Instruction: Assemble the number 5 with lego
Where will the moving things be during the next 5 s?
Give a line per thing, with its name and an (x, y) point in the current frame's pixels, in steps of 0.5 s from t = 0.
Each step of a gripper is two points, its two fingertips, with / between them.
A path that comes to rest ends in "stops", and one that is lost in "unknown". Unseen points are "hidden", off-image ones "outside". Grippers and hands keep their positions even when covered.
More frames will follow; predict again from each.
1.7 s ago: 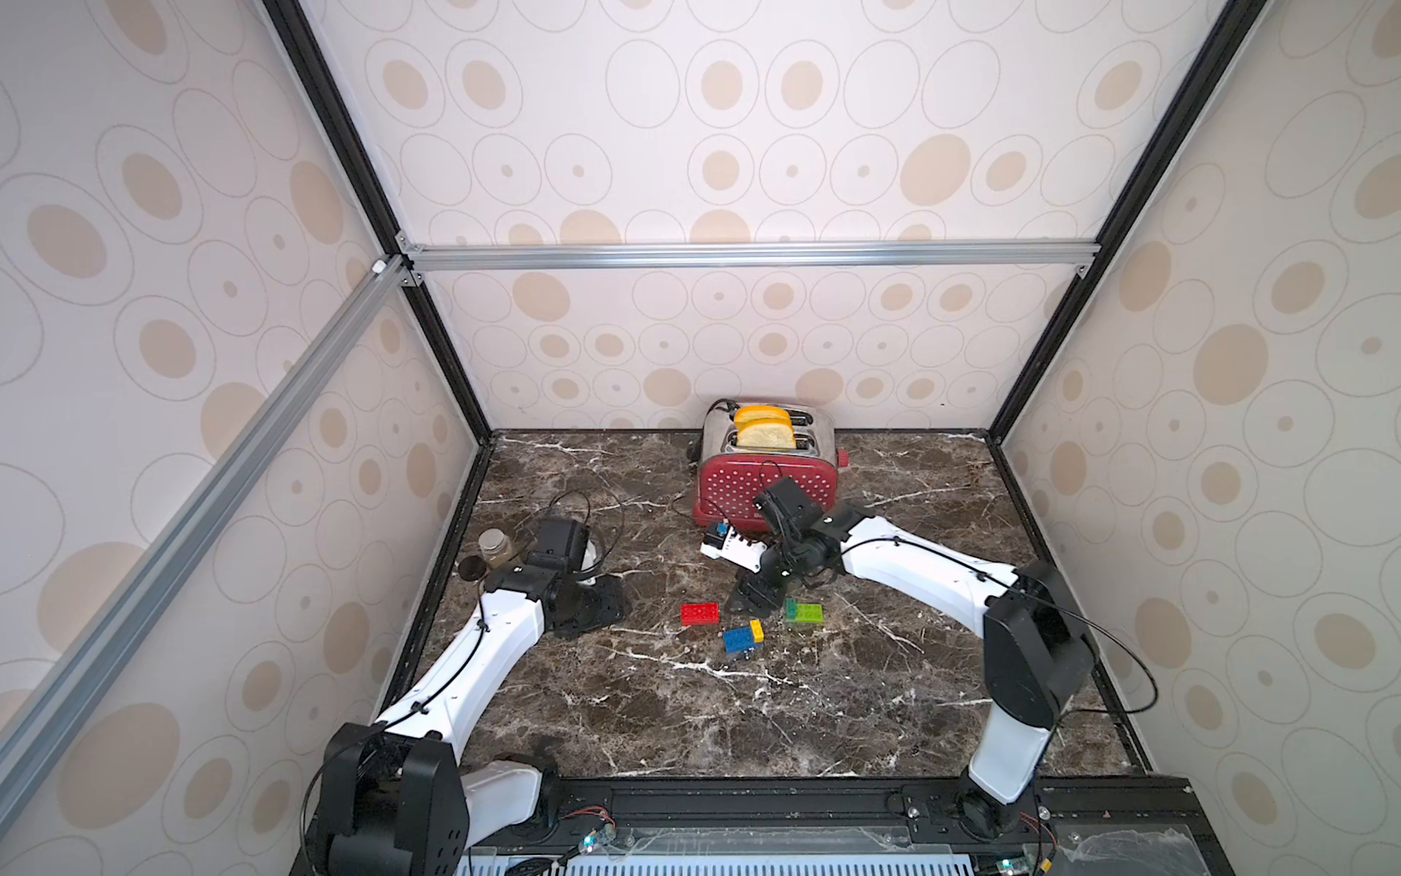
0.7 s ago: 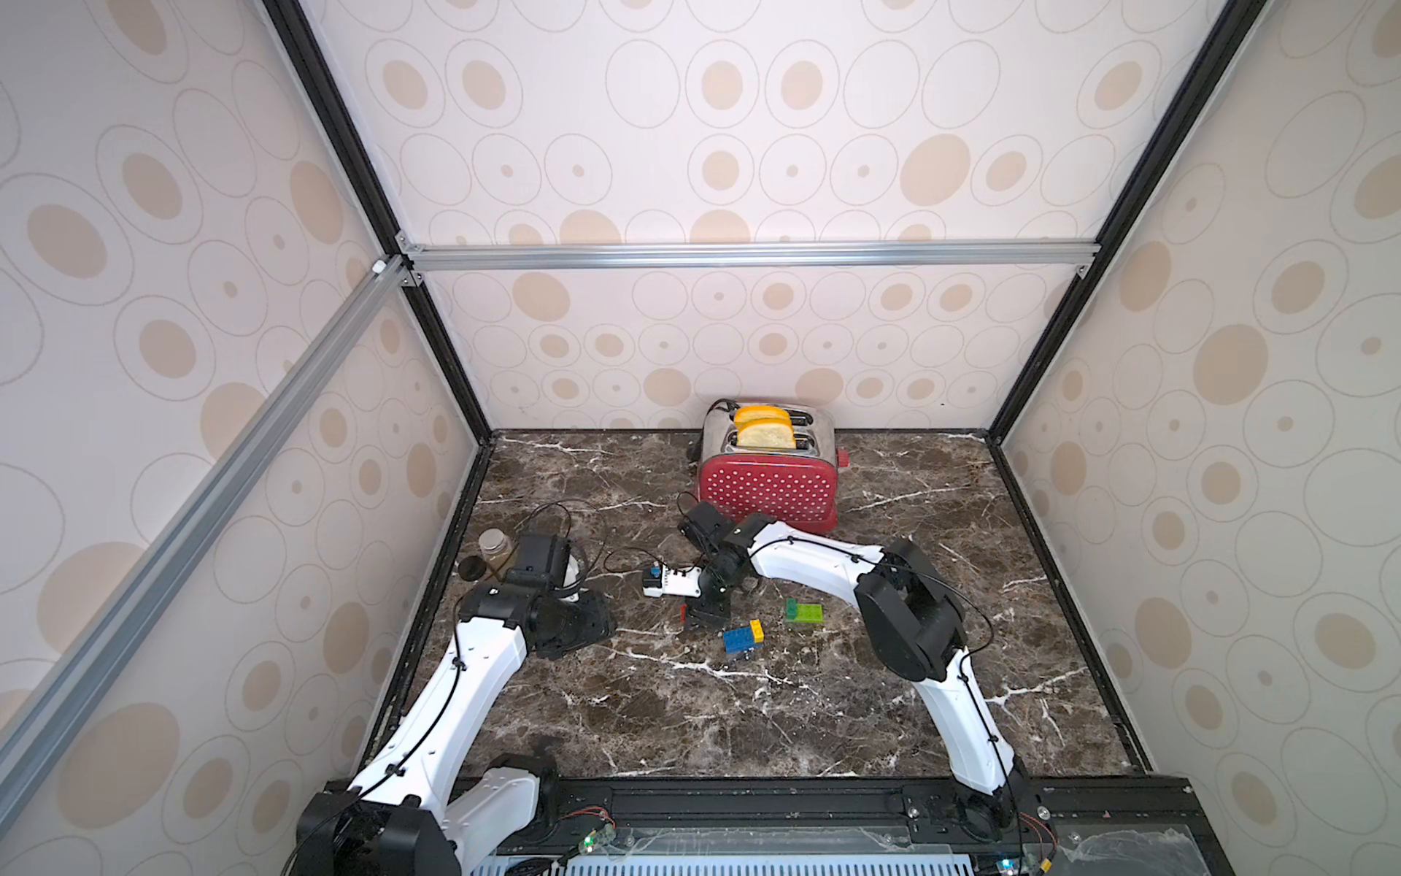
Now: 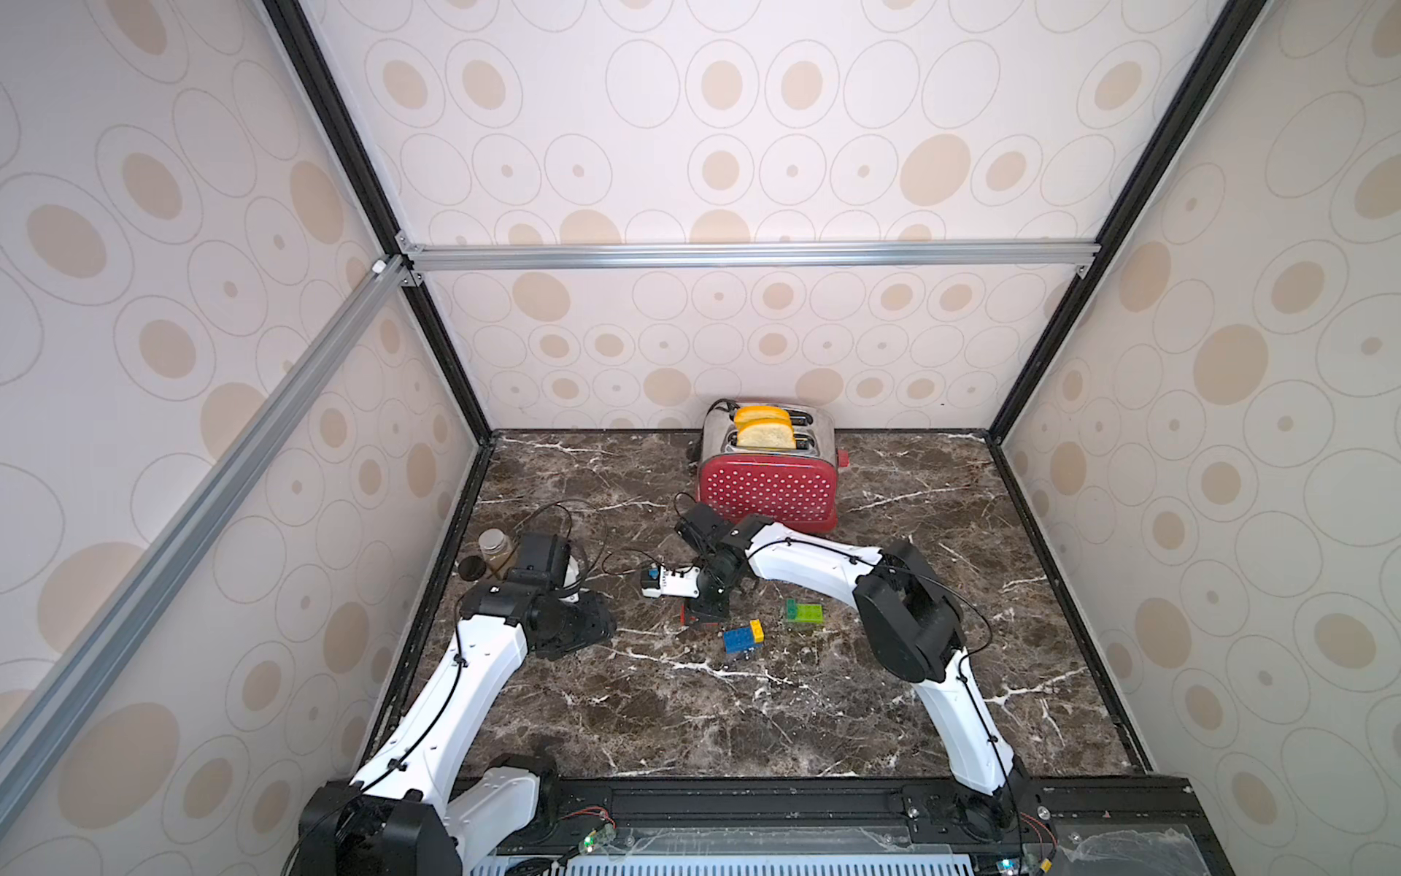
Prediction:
red lego piece: (698, 613) (745, 596) (786, 588) (810, 590) (801, 593) stops
robot's left gripper: (585, 638)/(614, 624) (590, 632)/(618, 620) (623, 626)/(649, 617) stops
robot's right gripper: (687, 622)/(690, 607) (713, 584)/(717, 567) (793, 605)/(798, 589) (798, 601)/(802, 585) (790, 600)/(793, 585) (790, 604)/(793, 589) (790, 606)/(792, 591) (795, 607)/(798, 591) (802, 614)/(803, 598) (796, 607)/(796, 591) (792, 615)/(792, 599)

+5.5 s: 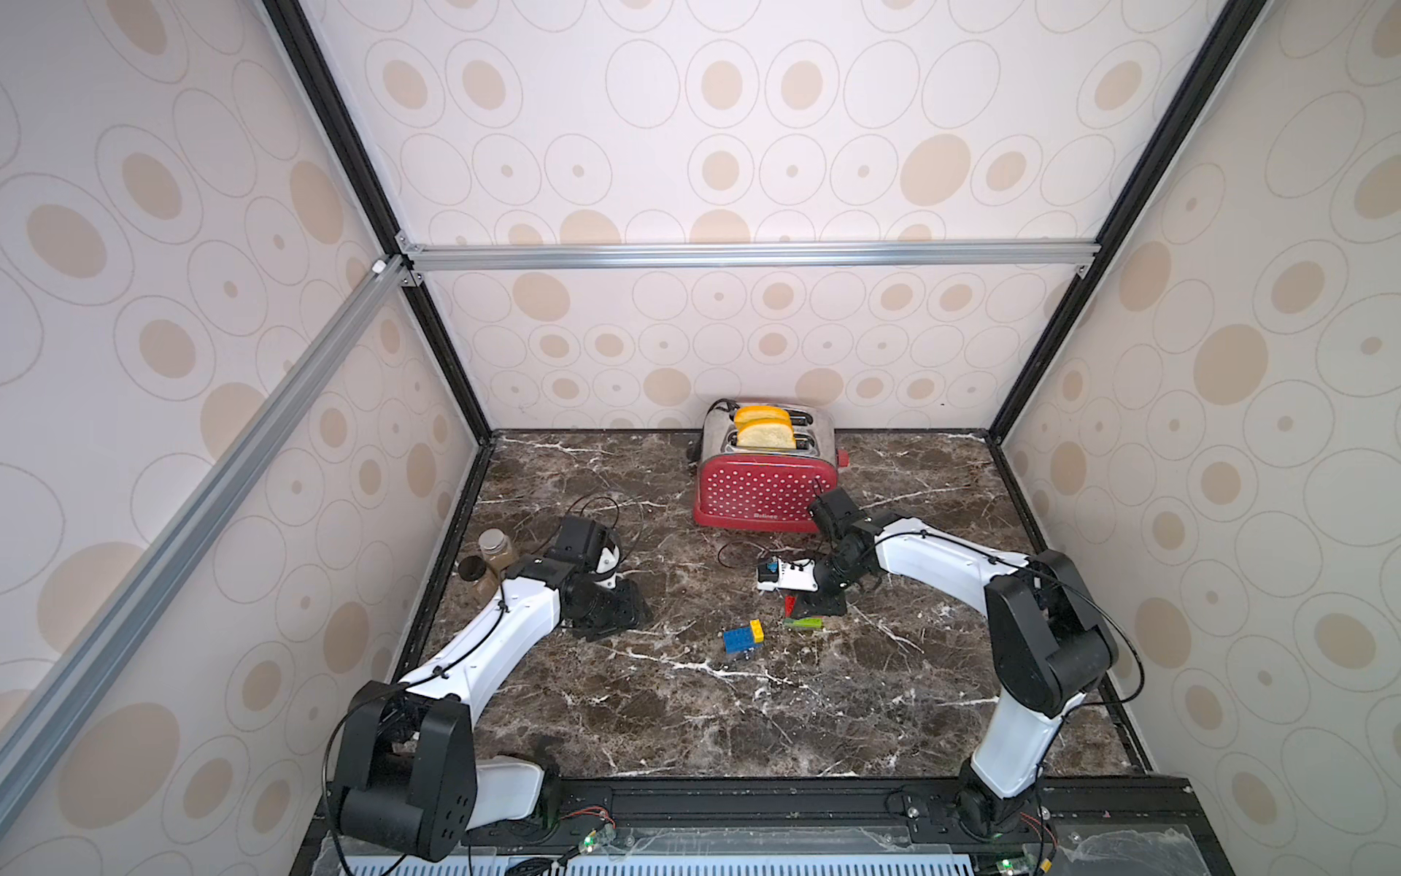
robot's right gripper: (792, 614)/(793, 599) (788, 608)/(789, 594) (792, 601)/(796, 587) (797, 596)/(806, 584) (800, 578)/(813, 571) (794, 586)/(808, 579) (798, 595)/(812, 589) (796, 595)/(810, 589) (798, 594)/(813, 589) stops

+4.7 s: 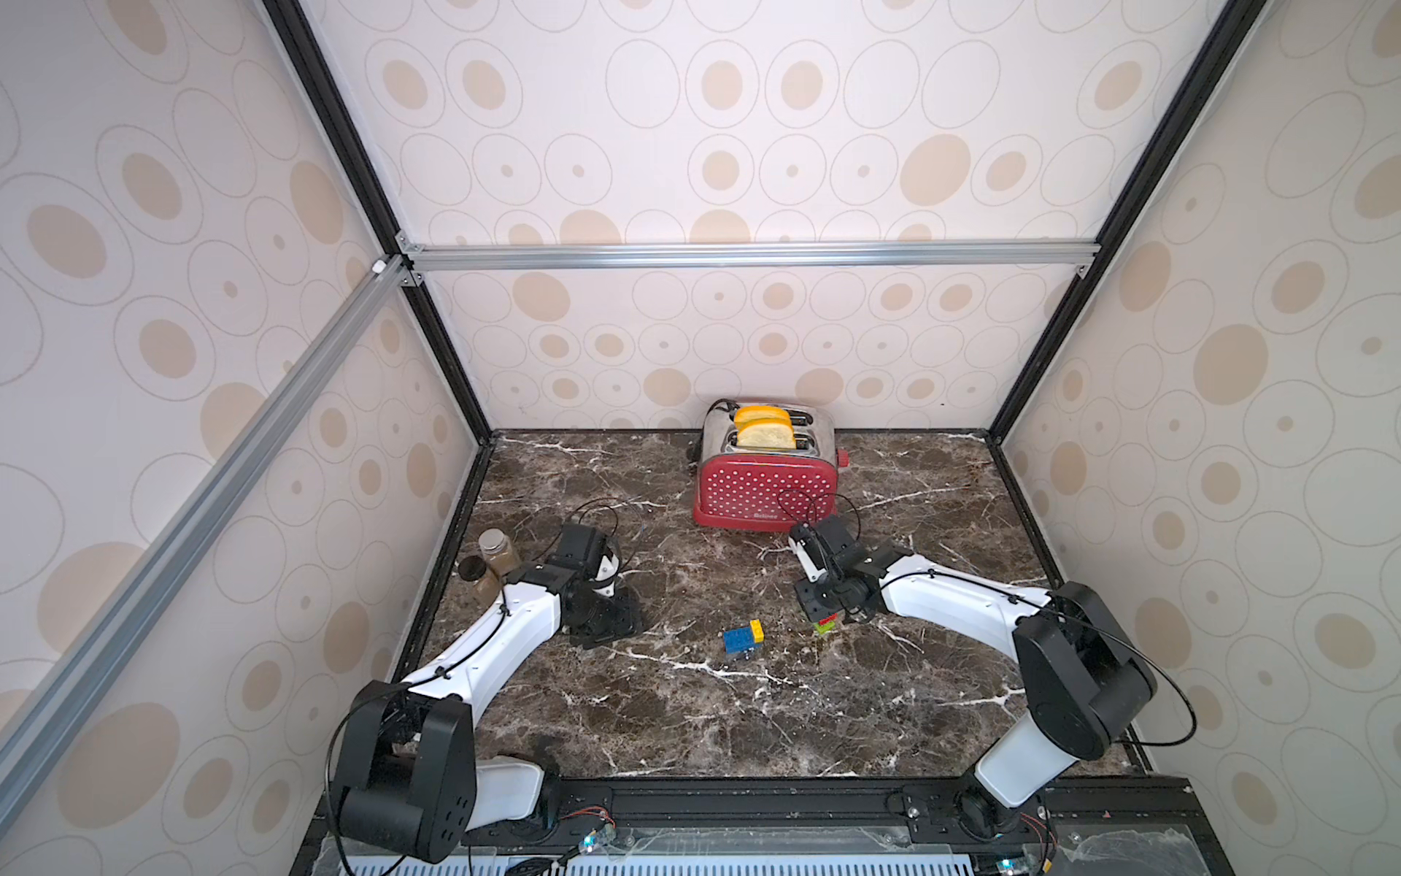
robot's left gripper: (623, 634)/(648, 626) (623, 634)/(648, 626) (623, 634)/(648, 626) (622, 635)/(647, 626) (623, 635)/(648, 627) (623, 635)/(648, 627) (623, 636)/(648, 627) (623, 636)/(648, 627) (630, 642)/(652, 634) (674, 666)/(684, 665) (705, 651)/(713, 650)
robot's right gripper: (805, 598)/(820, 594) (810, 602)/(824, 597) (811, 604)/(826, 599) (810, 604)/(824, 599) (814, 609)/(835, 601) (816, 609)/(842, 600) (818, 639)/(844, 631) (822, 644)/(840, 639) (822, 640)/(838, 636) (824, 617)/(839, 611) (830, 625)/(845, 619)

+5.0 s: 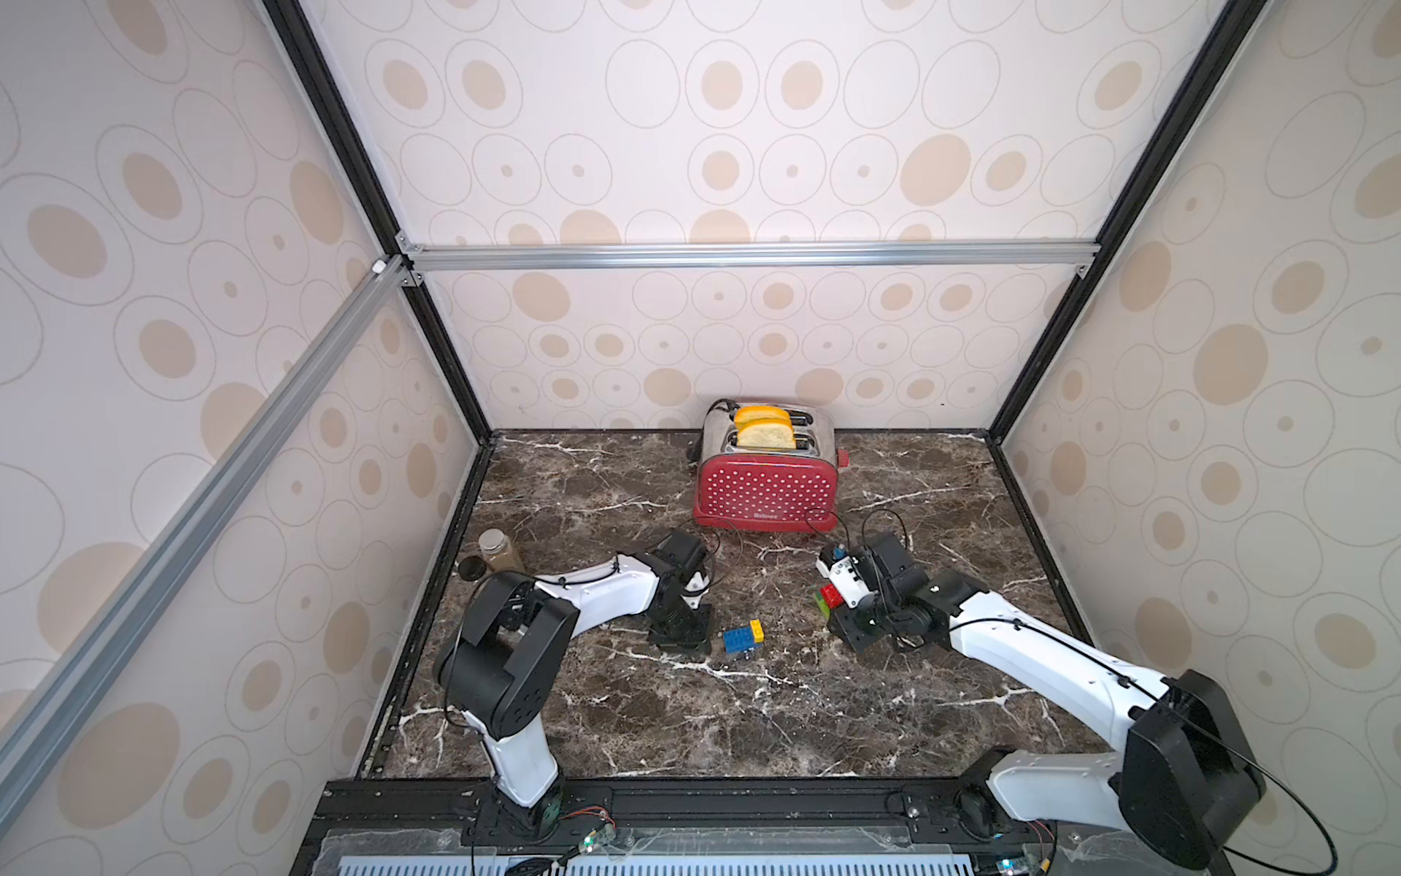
red lego piece: (836, 600) (834, 606) (822, 610) (795, 609) (771, 612) (763, 613) stops
green lego piece: (825, 609) (821, 615) (805, 621) (777, 622) (760, 625) stops
robot's left gripper: (703, 652)/(711, 651) (722, 630)/(730, 629) (721, 620)/(732, 619) (667, 618)/(683, 616) (646, 633)/(663, 631) (639, 637)/(656, 635) stops
robot's right gripper: (830, 625)/(845, 618) (829, 630)/(844, 623) (814, 636)/(826, 627) (788, 635)/(798, 624) (773, 635)/(782, 623) (770, 641)/(780, 629) stops

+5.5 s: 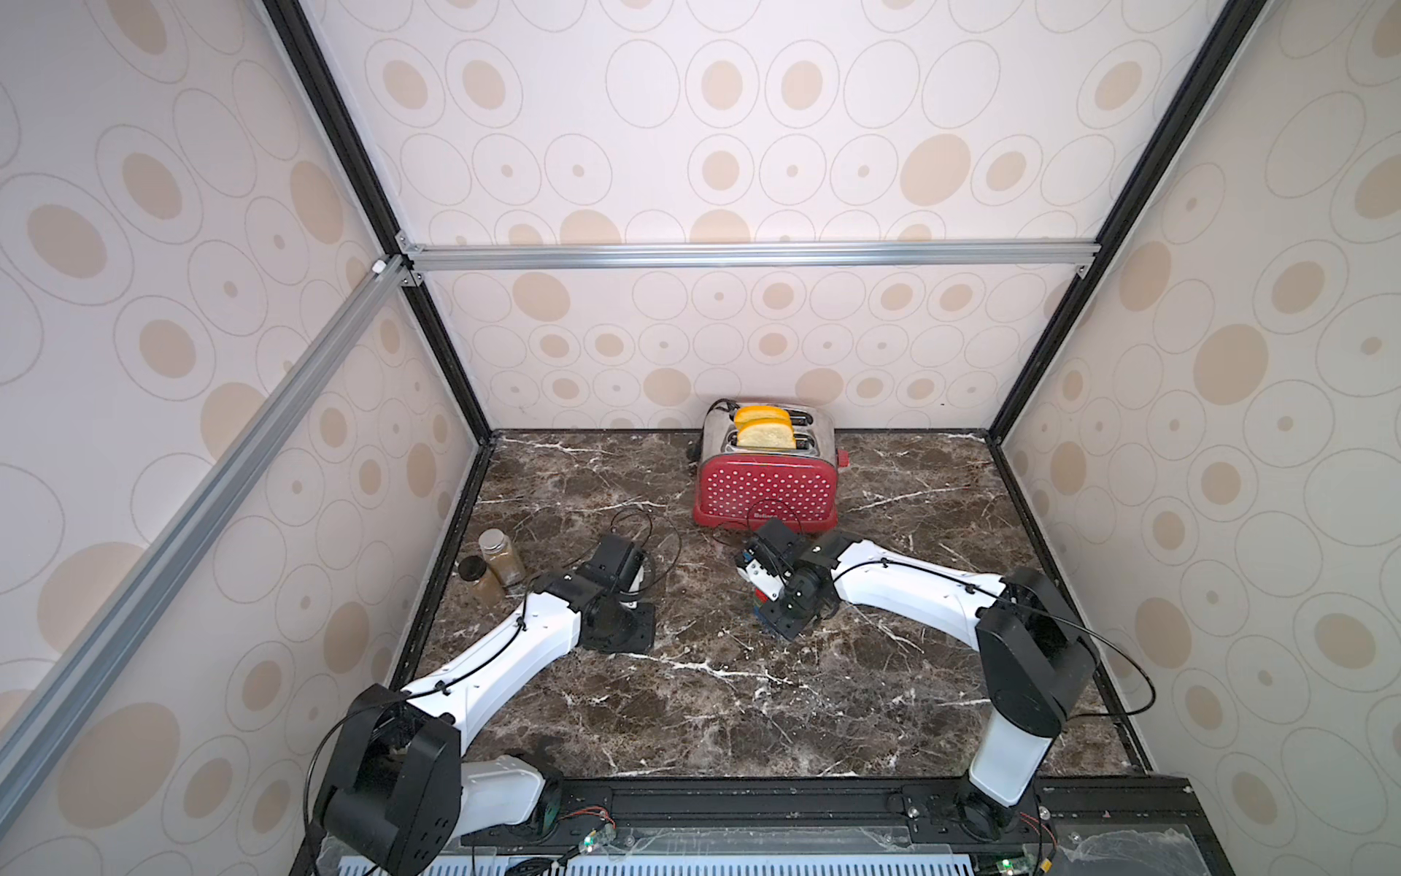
green lego piece: (768, 613) (771, 613) (771, 613) (770, 613) (767, 615) (746, 609) (738, 631) (738, 631) (745, 628) stops
blue and yellow lego piece: (766, 620) (768, 620) (768, 620) (768, 620) (765, 622) (742, 626) (733, 648) (733, 648) (741, 644) stops
robot's right gripper: (774, 625)/(791, 612) (773, 606)/(795, 589) (769, 606)/(791, 591) (767, 613)/(786, 601) (769, 611)/(782, 603) (753, 609)/(764, 603) (747, 631)/(755, 629) (746, 630)/(756, 631) (764, 616)/(779, 616) (785, 623)/(795, 623) (775, 626)/(783, 626)

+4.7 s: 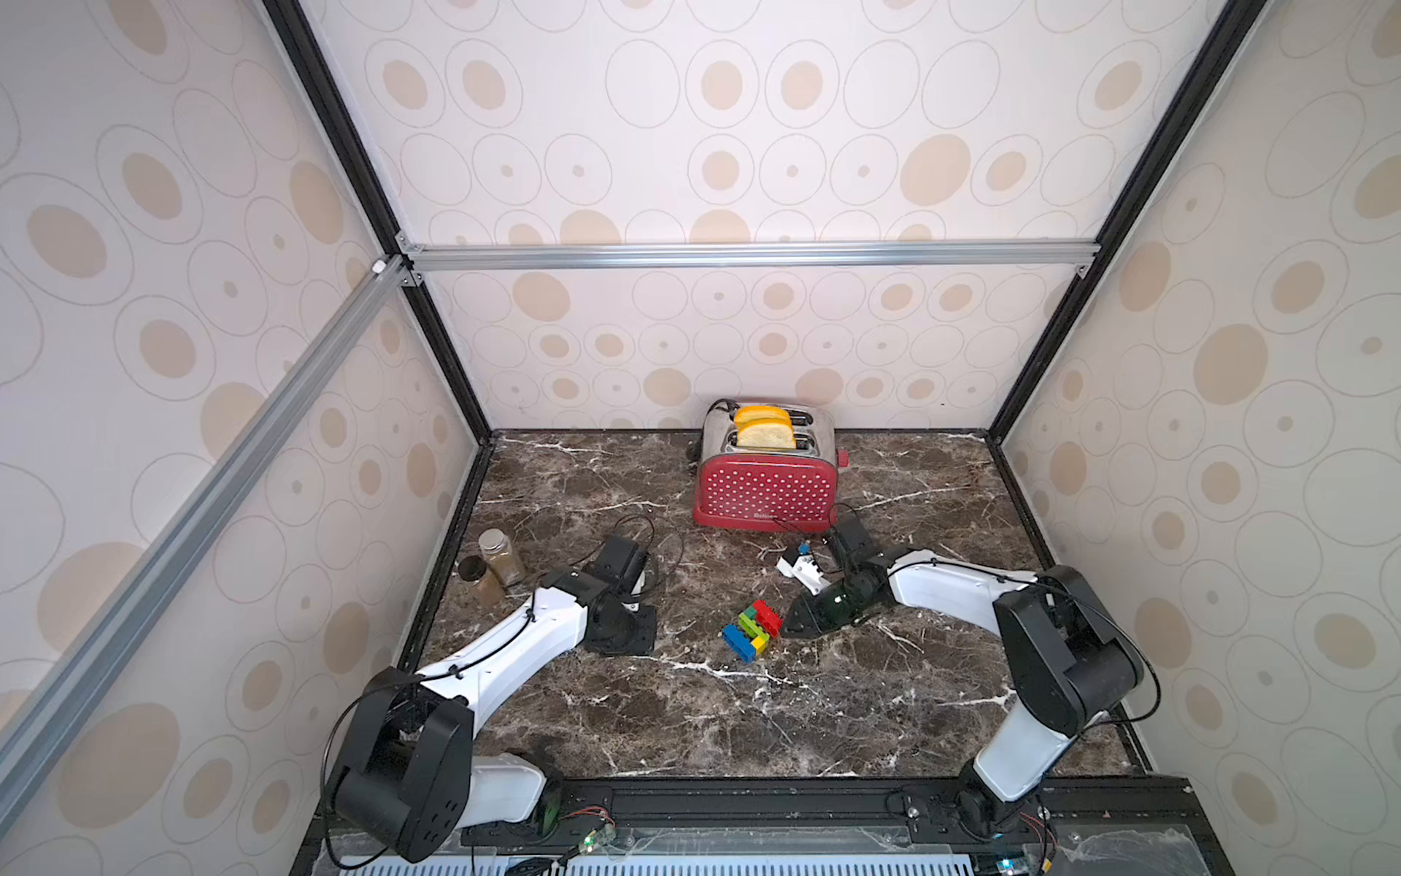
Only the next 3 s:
robot's left gripper: (635, 645)/(652, 644) (633, 648)/(651, 646) (629, 646)/(649, 644) (597, 593)/(651, 585) (539, 545)/(596, 538) (515, 555)/(568, 549) (523, 553)/(575, 547)
robot's right gripper: (781, 632)/(789, 632) (769, 616)/(777, 615) (763, 607)/(775, 605) (806, 576)/(840, 565) (919, 550)/(977, 558) (946, 561)/(1003, 574) (924, 552)/(979, 557)

